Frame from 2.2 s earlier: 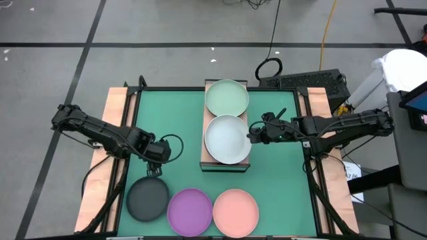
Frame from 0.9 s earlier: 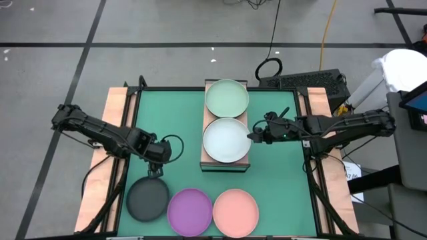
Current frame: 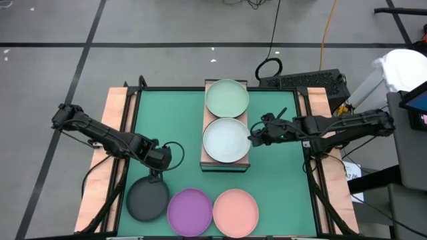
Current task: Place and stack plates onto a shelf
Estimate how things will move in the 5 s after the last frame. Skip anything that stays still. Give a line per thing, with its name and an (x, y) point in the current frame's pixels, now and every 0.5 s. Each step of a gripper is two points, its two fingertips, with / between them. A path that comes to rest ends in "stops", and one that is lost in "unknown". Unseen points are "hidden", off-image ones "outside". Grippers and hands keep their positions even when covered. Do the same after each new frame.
dark grey plate: (147, 199) (147, 199) (147, 199) (147, 198) (147, 198) (147, 198) (153, 192) (162, 183) (179, 158) (197, 134) (207, 97)
robot's left gripper: (161, 162)/(162, 170) (153, 160)/(153, 169) (154, 167)/(153, 175) (154, 173)/(151, 181) (151, 177)/(150, 180) (148, 178)/(148, 178) (147, 174)/(147, 174) (155, 165)/(155, 165) (168, 155)/(168, 155) (183, 130)/(183, 131) (191, 88)/(191, 88)
robot's right gripper: (248, 138)/(248, 138) (248, 134)/(248, 134) (250, 135)/(250, 135) (251, 135)/(251, 135) (251, 135)/(251, 135) (251, 136)/(251, 136) (253, 137)/(253, 137) (249, 141)/(249, 141) (250, 142)/(250, 142) (249, 140)/(249, 140) (258, 131)/(258, 131)

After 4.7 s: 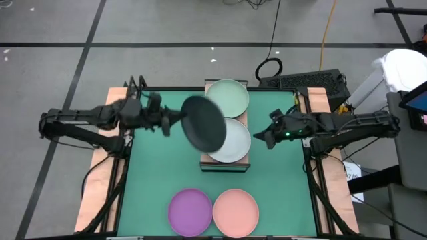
dark grey plate: (204, 124) (209, 78) (211, 48) (212, 48) (219, 64) (226, 81) (228, 90) (228, 96) (228, 97) stops
robot's left gripper: (187, 113)/(187, 114) (193, 74)/(193, 74) (191, 51)/(191, 50) (195, 52)/(196, 52) (202, 73)/(203, 73) (207, 85)/(208, 85) (206, 92)/(207, 92) (208, 95)/(209, 95) (208, 98)/(209, 97) stops
robot's right gripper: (253, 135)/(253, 135) (258, 131)/(258, 131) (258, 131)/(258, 131) (258, 131)/(258, 131) (260, 130)/(260, 130) (267, 128)/(267, 128) (270, 120)/(270, 120) (271, 115)/(271, 115) stops

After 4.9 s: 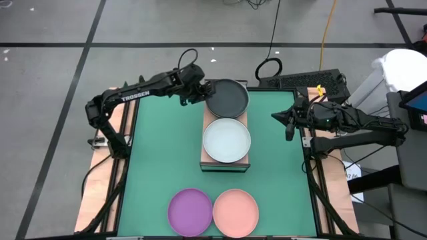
robot's left gripper: (206, 99)/(212, 97) (201, 98)/(210, 95) (196, 92)/(204, 92) (186, 101)/(192, 105) (187, 114)/(192, 121) (184, 133)/(189, 142) (184, 140)/(188, 149) stops
robot's right gripper: (271, 115)/(271, 115) (271, 115)/(271, 115) (269, 126)/(269, 126) (261, 149)/(261, 149) (264, 170)/(265, 169) (256, 189)/(261, 186) (253, 196)/(258, 192) (253, 200)/(256, 195) (250, 199)/(253, 193) stops

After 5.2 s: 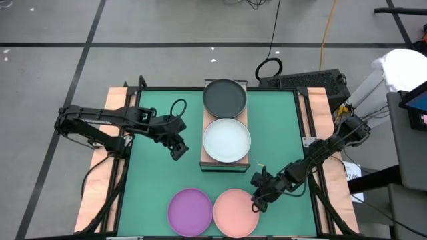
pink plate: (236, 213) (238, 210) (239, 211) (241, 212) (242, 199) (240, 164) (238, 129) (252, 93) (252, 68) (235, 68) (222, 80)
robot's left gripper: (184, 140)/(188, 149) (184, 139)/(189, 148) (184, 138)/(189, 147) (183, 138)/(189, 147) (180, 143)/(185, 152) (174, 155)/(179, 164) (174, 159)/(180, 168) stops
robot's right gripper: (251, 200)/(253, 196) (254, 202)/(254, 200) (254, 202)/(254, 202) (254, 202)/(254, 202) (251, 187)/(251, 187) (247, 162)/(247, 162) (250, 129)/(250, 129) (261, 99)/(261, 99) (264, 78)/(264, 78) (250, 72)/(250, 72) (237, 85)/(237, 85)

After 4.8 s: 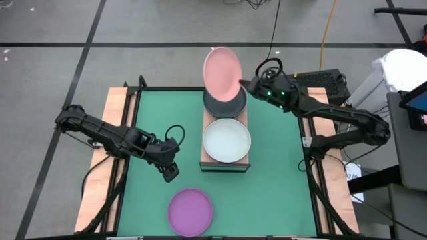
pink plate: (223, 75) (220, 88) (224, 94) (225, 95) stops
robot's left gripper: (174, 161)/(179, 170) (174, 161)/(179, 170) (174, 161)/(179, 170) (174, 161)/(179, 170) (174, 161)/(179, 170) (172, 161)/(177, 170) (171, 163)/(176, 172) (167, 173)/(173, 181) (165, 180)/(172, 186) (174, 188)/(181, 193) (175, 189)/(182, 194)
robot's right gripper: (240, 80)/(240, 80) (239, 90)/(239, 90) (243, 95)/(243, 95) (245, 95)/(245, 95) (244, 95)/(245, 95) (245, 93)/(246, 94) (247, 94)/(248, 94) (248, 107)/(249, 107) (257, 107)/(258, 106) (266, 114)/(267, 113) (266, 115)/(266, 114)

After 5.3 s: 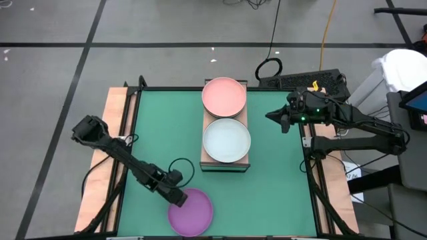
purple plate: (190, 212) (191, 212) (198, 212) (203, 208) (211, 199) (220, 176) (225, 152) (227, 138) stops
robot's left gripper: (174, 194)/(181, 200) (177, 196)/(178, 197) (182, 199)/(182, 199) (186, 198)/(186, 198) (195, 189)/(195, 189) (201, 165)/(201, 165) (207, 141)/(208, 141) (207, 128)/(207, 128) (207, 131)/(208, 131) stops

